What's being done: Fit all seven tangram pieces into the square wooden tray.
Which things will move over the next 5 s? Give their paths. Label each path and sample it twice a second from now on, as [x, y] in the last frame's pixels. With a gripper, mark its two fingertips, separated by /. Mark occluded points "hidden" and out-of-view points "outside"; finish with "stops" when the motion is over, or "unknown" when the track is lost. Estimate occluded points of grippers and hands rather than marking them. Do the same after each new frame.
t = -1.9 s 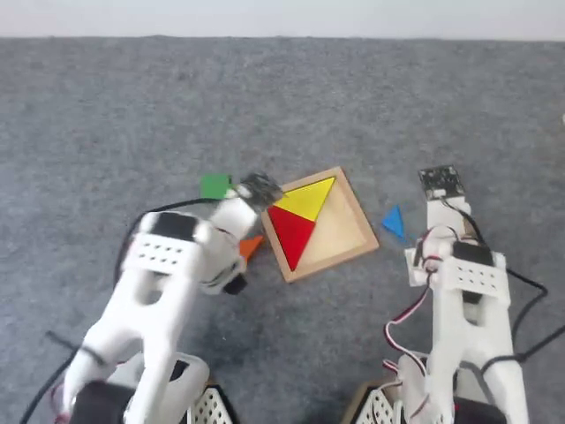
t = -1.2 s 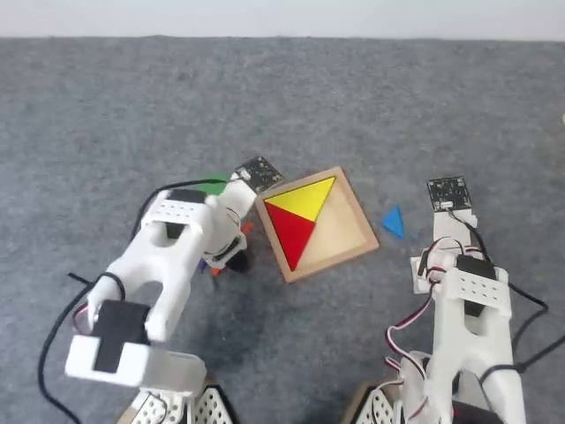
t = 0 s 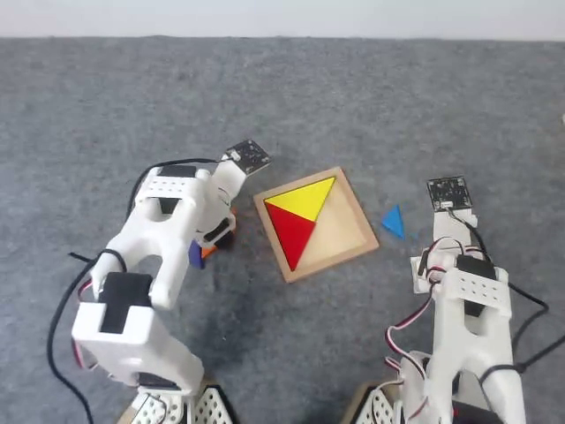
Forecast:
orange parallelogram piece: [219, 233] [222, 230] [222, 230] [223, 230] [224, 228] [227, 223] [229, 220] [228, 230] [228, 231] [227, 229] [236, 230]
left gripper: [209, 227]/[227, 244] [222, 212]/[237, 225] [211, 208]/[229, 224] [213, 219]/[231, 236] [214, 219]/[234, 236] [217, 208]/[236, 222] [220, 204]/[241, 219] [219, 219]/[240, 235] [221, 219]/[240, 234] [221, 223]/[241, 240] [224, 227]/[242, 244]

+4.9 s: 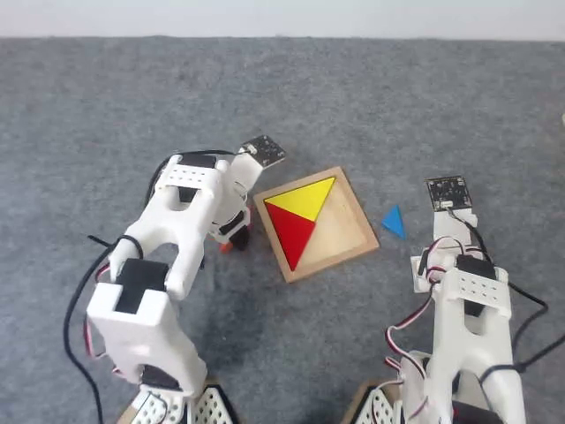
orange parallelogram piece: [236, 230] [237, 232] [233, 217] [287, 206] [331, 197] [340, 198] [340, 205] [337, 209] stops
left gripper: [223, 227]/[242, 245] [226, 226]/[245, 243] [225, 212]/[241, 226] [280, 200]/[296, 213] [325, 190]/[343, 204] [332, 192]/[351, 205] [333, 196]/[354, 208] [329, 196]/[351, 206] [327, 181]/[348, 190] [264, 170]/[285, 176] [209, 198]/[230, 203]
right gripper: [448, 272]/[430, 273] [448, 272]/[430, 273] [448, 272]/[430, 273] [448, 272]/[430, 273] [448, 272]/[430, 273] [448, 272]/[430, 273] [448, 272]/[430, 273] [448, 272]/[430, 273] [448, 272]/[430, 273] [448, 272]/[430, 273] [463, 242]/[444, 243]

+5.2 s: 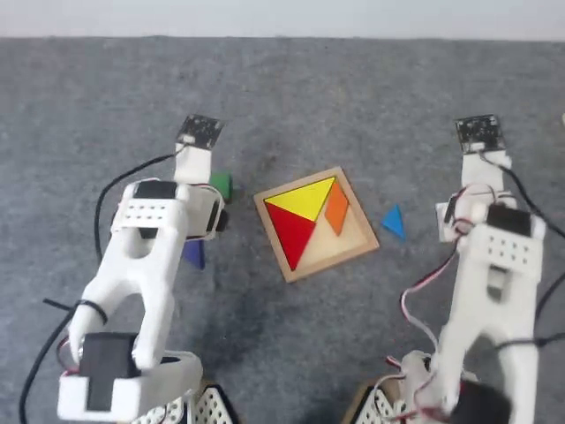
right gripper: [473, 222]/[453, 223] [481, 229]/[459, 227] [479, 227]/[459, 225] [462, 225]/[444, 225] [420, 223]/[402, 226] [377, 221]/[359, 227] [341, 220]/[322, 227] [328, 220]/[309, 228] [311, 226]/[294, 236] [296, 234]/[280, 245] [316, 227]/[299, 236]

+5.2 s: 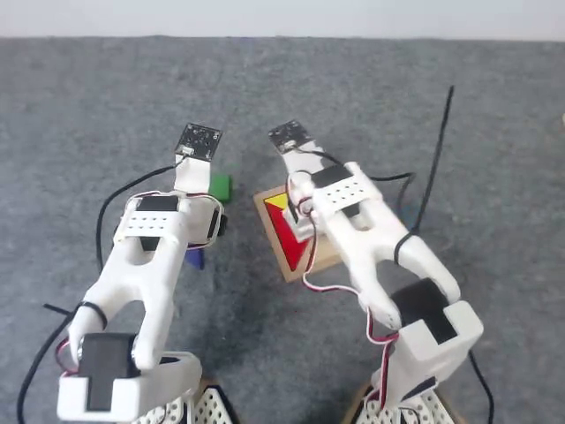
right gripper: [324, 223]/[306, 232] [337, 219]/[318, 227] [334, 216]/[315, 223] [341, 212]/[322, 219] [345, 214]/[326, 221] [341, 216]/[323, 224] [344, 206]/[325, 213] [346, 196]/[327, 203] [347, 190]/[329, 196] [344, 196]/[326, 203] [342, 203]/[322, 210]

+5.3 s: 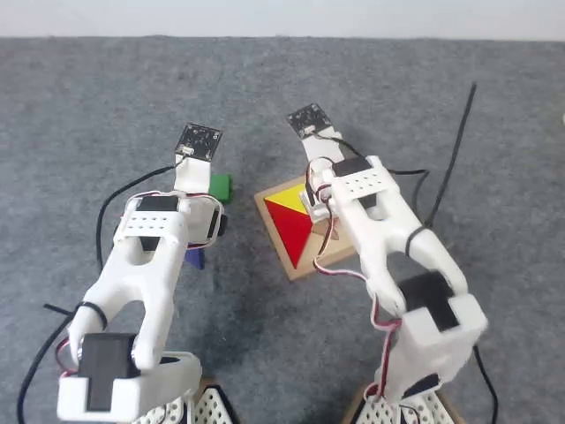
green square piece: [215, 187] [215, 187] [215, 187] [215, 188] [215, 185] [208, 184] [208, 181] [207, 179] hidden hidden [327, 251]
left gripper: [200, 223]/[221, 229] [200, 199]/[222, 205] [200, 181]/[224, 187] [200, 185]/[232, 192] [200, 179]/[227, 185] [194, 183]/[229, 193] [194, 179]/[224, 187] [233, 197]/[258, 207] [300, 234]/[323, 249] [315, 243]/[339, 259] [317, 243]/[342, 261]
right gripper: [340, 208]/[320, 215] [385, 241]/[365, 248] [421, 268]/[401, 274] [421, 268]/[401, 273] [421, 268]/[401, 273] [421, 268]/[401, 273] [421, 268]/[401, 273] [430, 268]/[410, 272] [442, 269]/[423, 270] stops

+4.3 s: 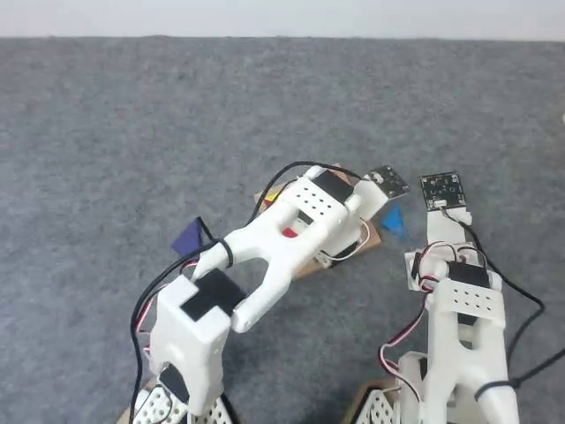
green square piece: hidden [328, 251] [326, 250] [325, 249] [324, 244] [318, 240] [315, 239] [309, 232] stops
square wooden tray: [318, 222] [318, 222] [318, 222] [318, 222] [318, 222] [315, 219] [314, 218] [311, 210] stops
large red triangle piece: [291, 229] [291, 229] [291, 229] [291, 229] [291, 229] [289, 226] [289, 225] [284, 215] stops
left gripper: [313, 243]/[337, 259] [317, 242]/[342, 260] [317, 244]/[344, 262] [318, 242]/[345, 261] [321, 227]/[345, 243] [316, 207]/[339, 222] [307, 231]/[330, 248] [299, 231]/[322, 249] [307, 221]/[331, 238] [297, 211]/[318, 227] [290, 204]/[310, 218]

